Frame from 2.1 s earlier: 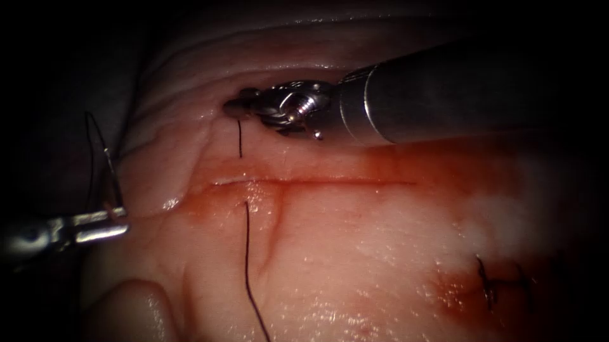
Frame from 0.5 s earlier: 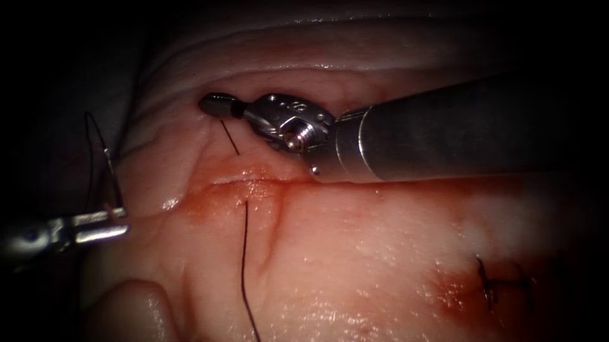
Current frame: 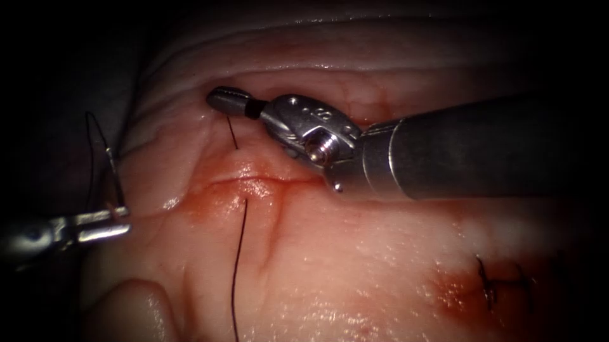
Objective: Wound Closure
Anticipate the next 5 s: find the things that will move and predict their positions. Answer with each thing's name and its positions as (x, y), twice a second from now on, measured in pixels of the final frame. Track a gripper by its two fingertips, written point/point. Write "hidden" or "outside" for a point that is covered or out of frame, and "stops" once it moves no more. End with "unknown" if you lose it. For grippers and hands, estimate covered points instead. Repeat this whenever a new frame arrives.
curved suture needle: (116, 185) (117, 185) (129, 150) (141, 114) (210, 70) (267, 45) (276, 101) stops
black suture thread: (238, 251) (238, 251) (237, 248) (237, 245) (237, 242) (228, 235) (186, 211) stops
left gripper: (127, 211)/(130, 228) (128, 212)/(131, 229) (139, 166)/(143, 182) (151, 121)/(155, 136) (215, 73)/(219, 86) (260, 32)/(268, 51) (228, 14)/(260, 80) (207, 91)/(221, 182) (213, 212)/(214, 293) (247, 293)/(244, 341) (282, 325)/(283, 337)
right gripper: (211, 90)/(207, 98) (213, 79)/(209, 86) (255, 45)/(243, 69) (297, 11)/(276, 52) (317, 30)/(299, 71) (334, 46)/(319, 87) (337, 47)/(323, 87) (339, 62)/(328, 105) (342, 76)/(334, 121) (346, 81)/(339, 127) (345, 85)/(338, 132)

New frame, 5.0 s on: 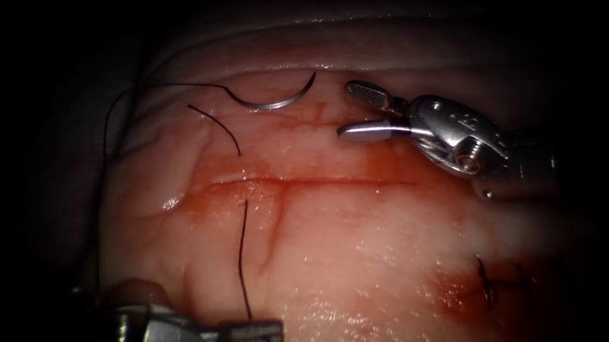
black suture thread: (184, 211) (182, 211) (179, 211) (173, 211) (173, 211) (173, 211) (195, 211) (205, 205) (211, 201) (206, 201) (182, 199)
left gripper: (282, 325)/(283, 337) (250, 278)/(251, 291) (218, 231)/(219, 244) (212, 248)/(212, 260) (216, 257)/(216, 271) (220, 268)/(220, 281) (225, 172)/(226, 234) (248, 180)/(257, 278) (281, 222)/(283, 301) (292, 234)/(288, 310) (198, 240)/(201, 253)
right gripper: (345, 85)/(338, 132) (297, 123)/(293, 175) (249, 161)/(248, 218) (201, 191)/(202, 251) (173, 214)/(179, 269) (182, 223)/(182, 233) (236, 167)/(236, 177) (242, 123)/(242, 131) (246, 104)/(246, 112) (248, 109)/(248, 116) (254, 130)/(252, 142)

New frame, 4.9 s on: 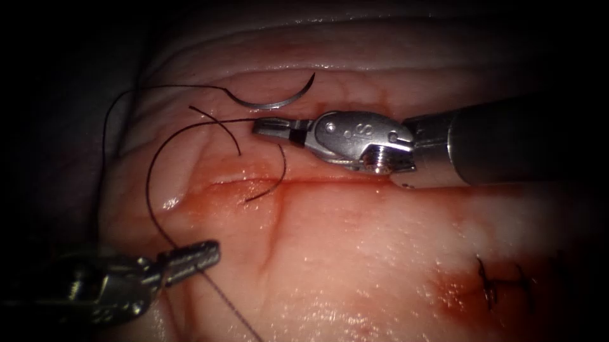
black suture thread: (185, 199) (171, 198) (167, 196) (164, 194) (177, 192) (188, 192) (190, 196) (185, 200) (188, 198) (184, 198) (179, 198)
left gripper: (216, 244)/(219, 256) (128, 225)/(131, 237) (122, 227)/(125, 238) (116, 229)/(119, 240) (161, 190)/(163, 202) (214, 199)/(214, 210) (236, 226)/(234, 239) (227, 191)/(225, 204) (220, 101)/(218, 114) (188, 120)/(186, 131) (198, 167)/(195, 178)
right gripper: (254, 123)/(253, 130) (253, 158)/(247, 191) (245, 129)/(242, 149) (236, 100)/(236, 107) (200, 126)/(199, 136) (180, 141)/(180, 150) (166, 128)/(168, 165) (179, 149)/(186, 201) (186, 165)/(193, 208) (183, 158)/(187, 183) (188, 130)/(193, 152)

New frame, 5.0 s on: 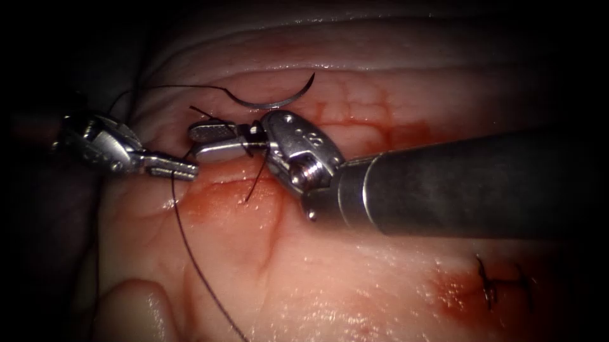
black suture thread: (179, 198) (181, 199) (185, 198) (188, 198) (188, 198) (187, 192) (188, 185) (188, 179) (183, 175) (179, 173) (172, 173)
left gripper: (198, 167)/(195, 178) (219, 198)/(217, 209) (218, 171)/(217, 182) (217, 155)/(217, 165) (211, 131)/(211, 142) (209, 80)/(209, 90) (230, 40)/(230, 48) (250, 0)/(251, 6) outside outside outside
right gripper: (188, 130)/(193, 152) (198, 126)/(192, 176) (211, 109)/(190, 153) (214, 104)/(194, 132) (213, 116)/(209, 124) (226, 133)/(221, 141) (231, 163)/(225, 170) (236, 192)/(229, 199) (234, 211)/(227, 218) (231, 223)/(226, 230) (223, 233)/(217, 240)

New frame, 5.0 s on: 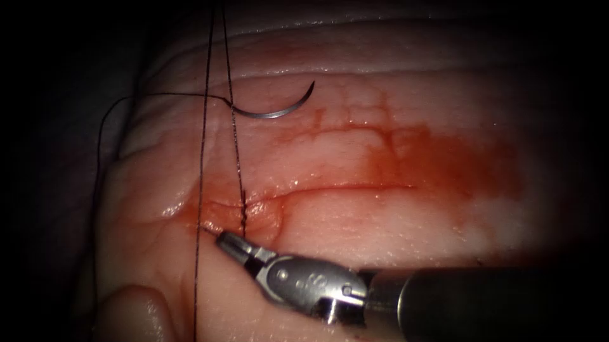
black suture thread: (172, 173) (168, 173) (175, 173) (206, 179) (201, 198) (198, 205) (193, 204) (206, 205) (220, 206) (231, 207) (233, 209)
left gripper: outside outside outside outside (163, 104)/(159, 117) (182, 169)/(178, 183) (201, 191)/(198, 205) (204, 179)/(203, 192) (208, 167)/(208, 179) (212, 158)/(213, 168) (217, 158)/(217, 168)
right gripper: (223, 233)/(217, 240) (217, 237)/(211, 245) (222, 233)/(211, 249) (243, 214)/(217, 264) (260, 199)/(243, 247) (252, 180)/(249, 200) (195, 150)/(194, 159) (198, 148)/(199, 158) (202, 147)/(204, 158) (207, 151)/(213, 165) (220, 178)/(237, 200)

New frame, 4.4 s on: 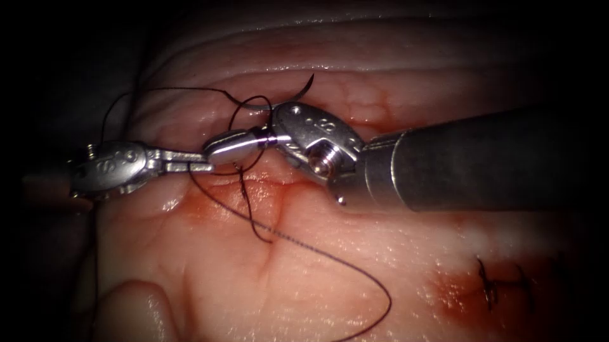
black suture thread: (230, 207) (232, 208) (234, 210) (235, 211) (231, 212) (226, 212) (210, 208) (183, 199) stops
left gripper: (211, 158)/(212, 168) (216, 158)/(217, 168) (221, 158)/(221, 168) (224, 163)/(224, 174) (220, 190)/(219, 201) (216, 217)/(214, 229) (214, 270)/(211, 277) (215, 341)/(211, 341) outside outside outside
right gripper: (205, 145)/(208, 158) (217, 172)/(232, 193) (230, 199)/(255, 228) (239, 218)/(272, 251) (238, 207)/(261, 231) (237, 197)/(249, 211) (234, 176)/(240, 186) (229, 147)/(234, 159) (226, 144)/(232, 155) (222, 138)/(228, 147) (218, 126)/(224, 137)

